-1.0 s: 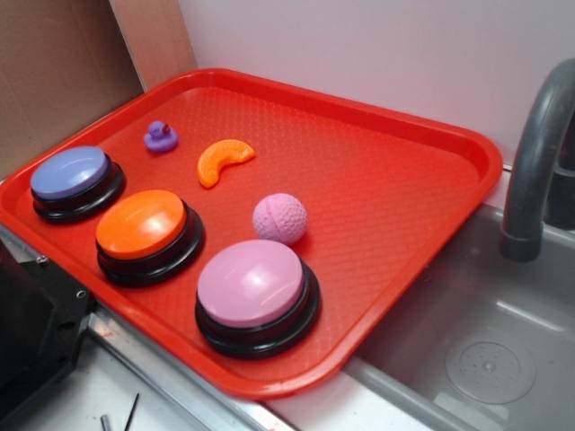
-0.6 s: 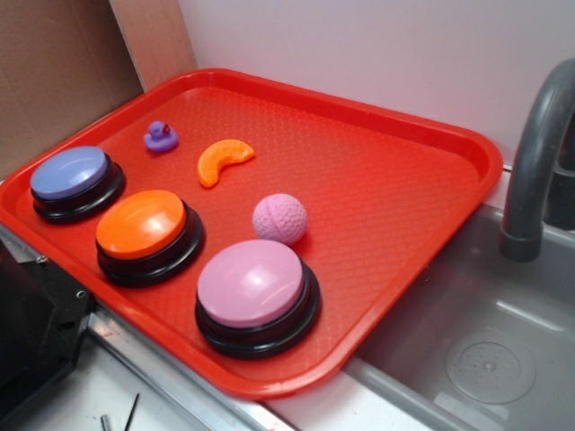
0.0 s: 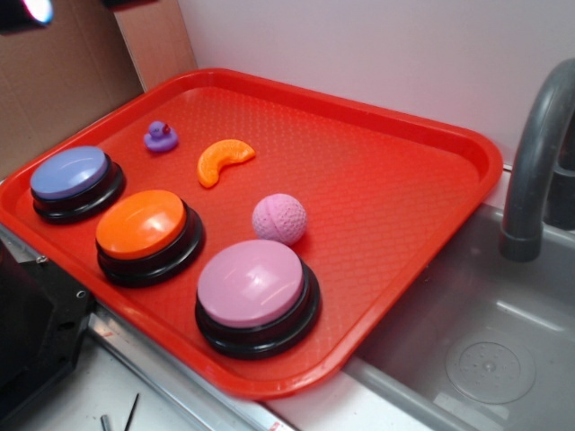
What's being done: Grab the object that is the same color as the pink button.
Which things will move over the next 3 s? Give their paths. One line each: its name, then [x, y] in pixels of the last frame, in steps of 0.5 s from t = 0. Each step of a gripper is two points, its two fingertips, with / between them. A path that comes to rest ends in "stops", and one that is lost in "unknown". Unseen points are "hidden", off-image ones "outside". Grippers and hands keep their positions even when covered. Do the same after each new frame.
pink dimpled ball: [279, 220] [279, 220] [279, 220] [281, 226] [287, 233] [277, 225] [252, 201]
robot's right gripper: [39, 39]/[126, 20] [140, 86]/[230, 66] [206, 168]/[287, 156] [225, 234]/[304, 229] [234, 254]/[301, 249] [248, 245]/[291, 240] [231, 157]/[271, 150]

